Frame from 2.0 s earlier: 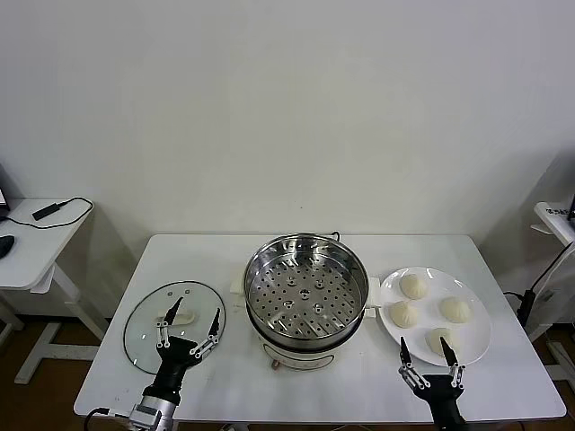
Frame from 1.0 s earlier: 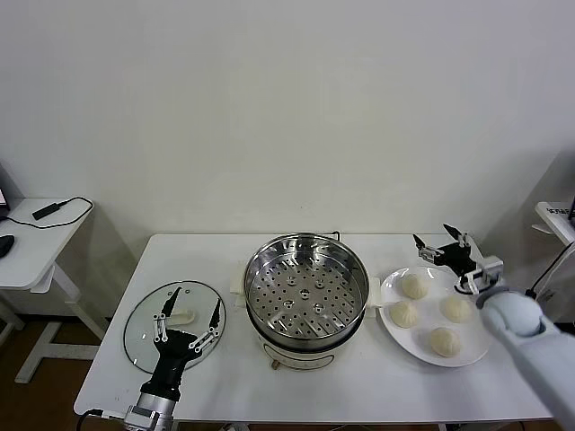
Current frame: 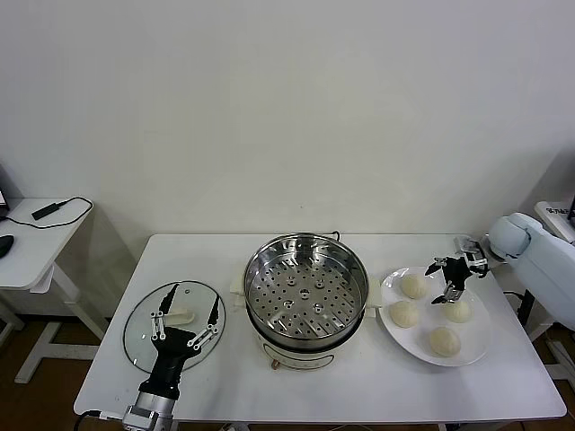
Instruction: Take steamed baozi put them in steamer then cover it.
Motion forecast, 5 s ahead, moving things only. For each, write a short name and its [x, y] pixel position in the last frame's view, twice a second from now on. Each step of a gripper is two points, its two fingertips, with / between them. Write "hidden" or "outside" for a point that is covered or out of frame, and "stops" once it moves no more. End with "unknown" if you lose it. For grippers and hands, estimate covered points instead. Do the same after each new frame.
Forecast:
white baozi: [414, 286] [414, 286] [401, 266] [387, 246] [362, 240] [319, 252] [304, 264] stops
robot's right gripper: [429, 274]/[435, 302] [418, 272]/[426, 299] [416, 273]/[422, 293] [397, 240]/[411, 262] [335, 221]/[360, 235] [303, 249]/[330, 256] [292, 261]/[321, 266] [304, 249]/[337, 260] [388, 238]/[409, 267] [412, 281]/[424, 311] [407, 296]/[417, 325]

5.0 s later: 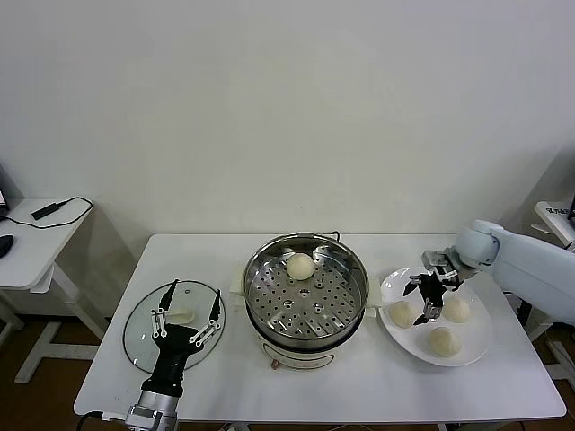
white baozi: [403, 313] [403, 313] [407, 301] [373, 260] [309, 264] [283, 283] [276, 292] stops
robot's right gripper: [407, 296]/[417, 325] [404, 301]/[411, 324] [407, 281]/[415, 303] [357, 240]/[369, 264] [301, 257]/[312, 281] [282, 272]/[294, 295] [275, 280]/[287, 304] [280, 265]/[295, 295] [374, 239]/[390, 271] [437, 287]/[453, 319] [441, 317]/[457, 348]

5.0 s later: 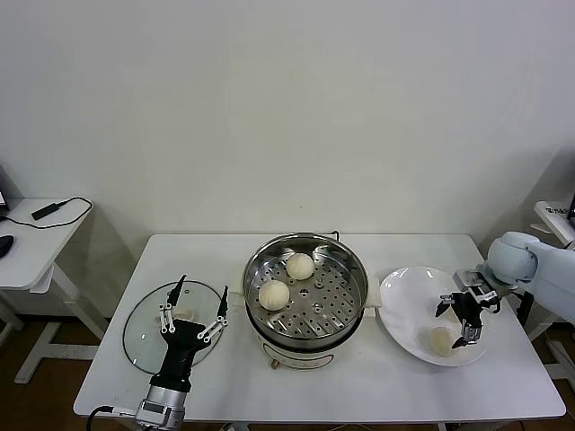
white baozi: [443, 341] [443, 341] [419, 303] [388, 256] [329, 268] [321, 302] [317, 312] [314, 318] [312, 319] stops
robot's right gripper: [441, 317]/[457, 348] [440, 326]/[454, 354] [433, 307]/[447, 332] [370, 241]/[393, 262] [316, 271]/[347, 278] [310, 302]/[341, 299] [305, 316]/[337, 308] [301, 322]/[337, 311] [307, 288]/[344, 285] [389, 228]/[416, 254] [450, 259]/[464, 288]

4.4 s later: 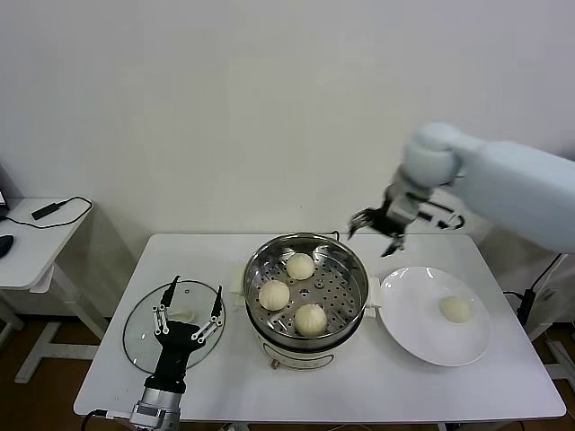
white baozi: [456, 309] [456, 309] [456, 309] [456, 308] [456, 305] [452, 296] [409, 257] [345, 265] [336, 280] [338, 287] [339, 288]
robot's right gripper: [368, 232]/[399, 254] [445, 251]/[461, 280] [459, 281]/[471, 310] [457, 291]/[468, 320] [456, 294]/[465, 319] [456, 284]/[465, 305] [395, 235]/[407, 257] [339, 251]/[353, 273] [337, 268]/[351, 288] [338, 272]/[354, 296] [313, 254]/[328, 285]

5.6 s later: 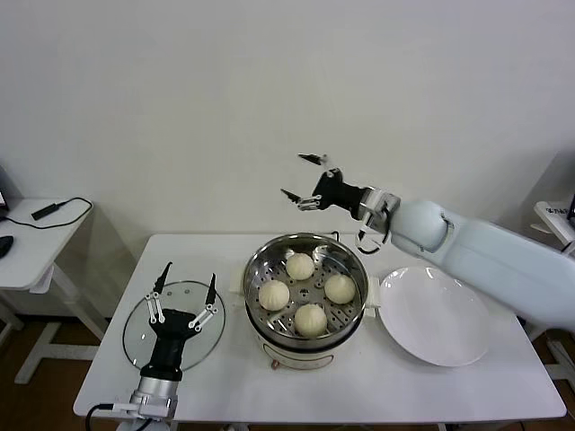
glass lid with white handle: [174, 327] [174, 327] [174, 327] [174, 327] [174, 327] [174, 327] [174, 327] [174, 327] [173, 326] [164, 317] [163, 273]
robot's left gripper: [168, 264]/[214, 276] [171, 267]/[211, 282] [171, 292]/[194, 311] [166, 306]/[178, 325] [167, 303]/[176, 322] [168, 295]/[176, 314] [171, 290]/[179, 308] [173, 287]/[179, 304] [176, 294]/[178, 300] [165, 287]/[167, 290] [143, 235]/[146, 238]
robot's right gripper: [310, 151]/[290, 185] [404, 167]/[368, 182] [455, 240]/[417, 243] [466, 274]/[428, 274] [468, 287]/[429, 286] [470, 290]/[432, 289] [474, 291]/[434, 290] [472, 290]/[432, 289] [467, 286]/[427, 284] [461, 283]/[421, 282] [457, 281]/[418, 279]

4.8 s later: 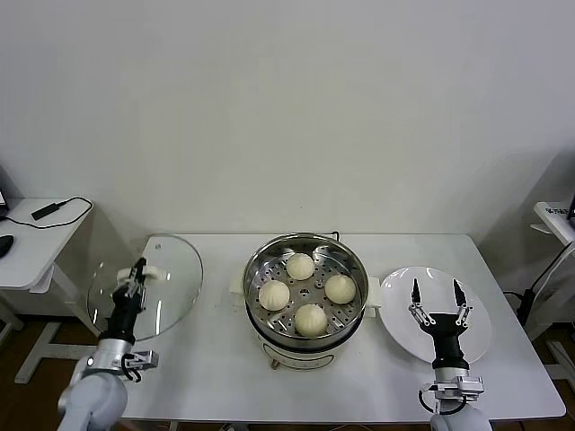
glass lid with white handle: [146, 287] [190, 252] [259, 269] [298, 279] [305, 283] stops
robot's left gripper: [146, 259]/[148, 262] [178, 216]/[181, 219] [264, 230]/[266, 233] [305, 243]/[306, 247] [313, 244]/[313, 247] [312, 248]/[312, 252] [312, 250]/[312, 253] [312, 247]/[311, 255] [309, 243]/[308, 265] [291, 246]/[294, 273] [222, 211]/[252, 235]
robot's right gripper: [458, 281]/[419, 280] [456, 282]/[417, 280] [462, 283]/[423, 280] [464, 288]/[426, 285] [465, 290]/[427, 286] [468, 289]/[430, 285] [469, 287]/[431, 283] [472, 286]/[434, 282] [469, 287]/[431, 283] [469, 286]/[431, 282] [463, 290]/[426, 286]

